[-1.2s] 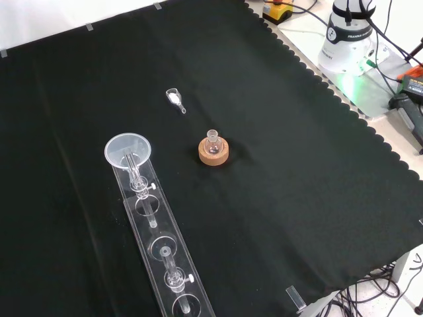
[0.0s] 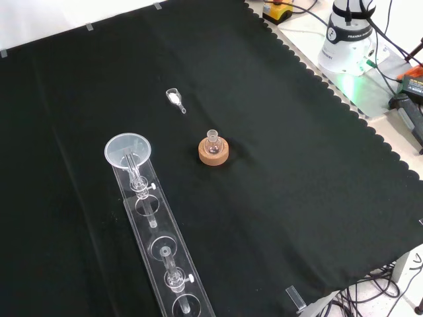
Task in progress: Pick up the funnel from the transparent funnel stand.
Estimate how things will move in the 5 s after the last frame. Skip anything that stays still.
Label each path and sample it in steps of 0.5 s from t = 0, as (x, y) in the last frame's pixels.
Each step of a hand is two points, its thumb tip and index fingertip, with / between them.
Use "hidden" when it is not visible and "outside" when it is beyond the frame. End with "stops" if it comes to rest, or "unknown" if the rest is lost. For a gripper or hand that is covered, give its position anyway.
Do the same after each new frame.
white five-fingered robot hand: outside outside (186, 14)/(123, 0) (160, 45)/(92, 15) (140, 84)/(68, 60) (143, 120)/(70, 105) (157, 146)/(84, 138) (169, 163)/(97, 158) (167, 168)/(95, 162) (161, 171)/(90, 161) (153, 172)/(90, 162)

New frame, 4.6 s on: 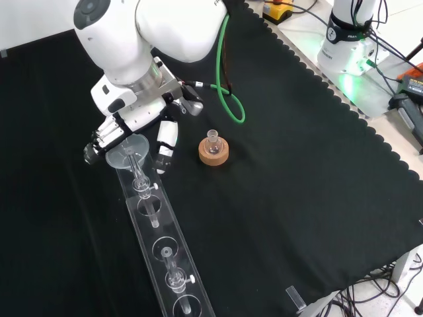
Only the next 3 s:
translucent plastic funnel: (129, 156) (127, 156) (135, 156) (144, 147) (143, 125) (149, 69) (188, 36)
glass tube with white stopcock: (177, 280) (177, 282) (181, 285) (181, 288) stops
white five-fingered robot hand: (160, 172)/(89, 161) (151, 172)/(90, 162) (156, 172)/(102, 161) (164, 164)/(113, 150) (162, 145)/(111, 125) (168, 91)/(114, 67) (207, 56)/(155, 34)

